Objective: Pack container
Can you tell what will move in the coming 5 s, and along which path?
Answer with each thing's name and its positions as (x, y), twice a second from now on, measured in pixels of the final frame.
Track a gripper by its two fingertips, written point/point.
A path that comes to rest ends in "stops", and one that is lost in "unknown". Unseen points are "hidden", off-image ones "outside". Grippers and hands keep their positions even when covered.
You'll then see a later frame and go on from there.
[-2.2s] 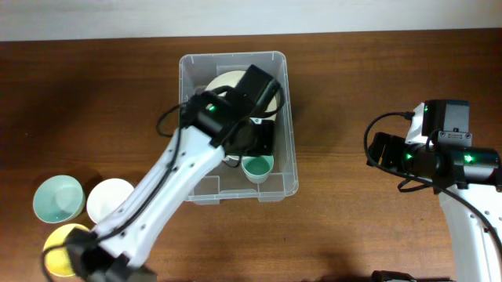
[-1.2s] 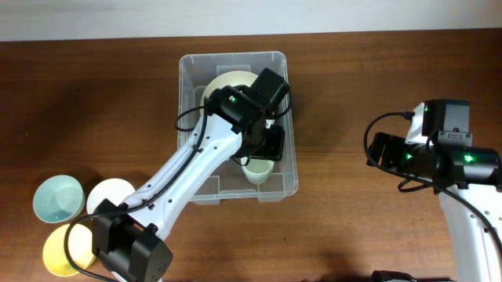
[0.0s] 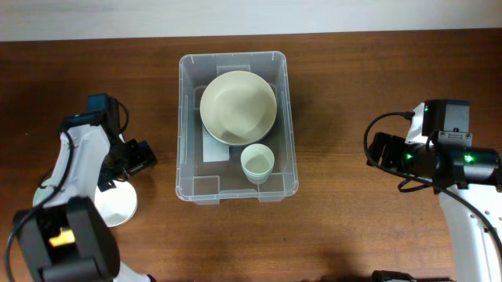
white bowl: (111, 202) (114, 195) (118, 180) (123, 165) (165, 148) (207, 157) (212, 168) (220, 170) stops
robot's left gripper: (117, 186)/(150, 167) (126, 194)/(153, 180) (139, 187)/(139, 187) (146, 167)/(146, 167) (213, 143)/(214, 143) (234, 157)/(234, 157) (234, 168)/(235, 168) (212, 162)/(234, 159) (104, 133)/(131, 116) (61, 190)/(85, 164) (67, 203)/(88, 179)

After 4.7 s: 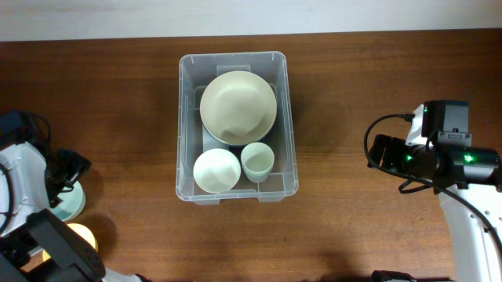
teal bowl: (59, 199) (59, 199) (65, 200) (130, 151) (181, 146) (210, 164) (218, 170) stops
yellow bowl: (70, 250) (70, 250) (70, 254) hidden (71, 257) (71, 256) (72, 255) (73, 255) (73, 255) (73, 255) (80, 251)
robot's left gripper: (63, 199)/(85, 174) (72, 203)/(91, 183) (87, 190)/(87, 190) (134, 118)/(134, 118) (220, 142)/(220, 142) (230, 159)/(230, 159) (207, 154)/(225, 152) (70, 197)/(88, 167) (77, 251)/(91, 216) (84, 252)/(99, 218) (96, 236)/(98, 233)

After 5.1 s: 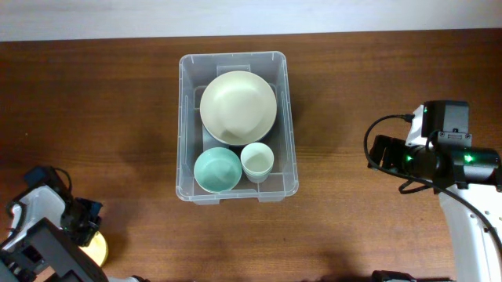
yellow bowl: (82, 250) (97, 210) (173, 146) (212, 157) (218, 169) stops
robot's left gripper: (97, 234)/(97, 234) (103, 186)/(103, 186) (210, 130)/(210, 130) (236, 156)/(236, 156) (218, 158)/(235, 156) (113, 117)/(141, 101) (78, 130)/(119, 108) (59, 167)/(105, 140) (64, 200)/(109, 173) stops
robot's right gripper: (371, 154)/(412, 165) (371, 153)/(413, 165) (371, 153)/(413, 165) (371, 154)/(412, 166) (371, 154)/(412, 166) (353, 102)/(395, 105) (343, 103)/(385, 103) (365, 155)/(409, 160) (369, 171)/(413, 176) (371, 173)/(417, 178) (371, 180)/(417, 182)

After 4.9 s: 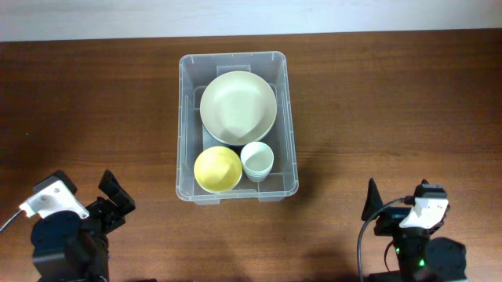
robot's left gripper: (64, 200)/(110, 173) (64, 200)/(110, 173) (64, 201)/(110, 173) (64, 201)/(110, 173) (64, 201)/(110, 173) (64, 201)/(110, 173) (72, 206)/(118, 182) (98, 187)/(144, 177) (116, 179)/(160, 176) (120, 180)/(164, 178) (120, 180)/(164, 178)
robot's right gripper: (372, 180)/(418, 182) (364, 164)/(409, 164) (353, 172)/(395, 170) stops

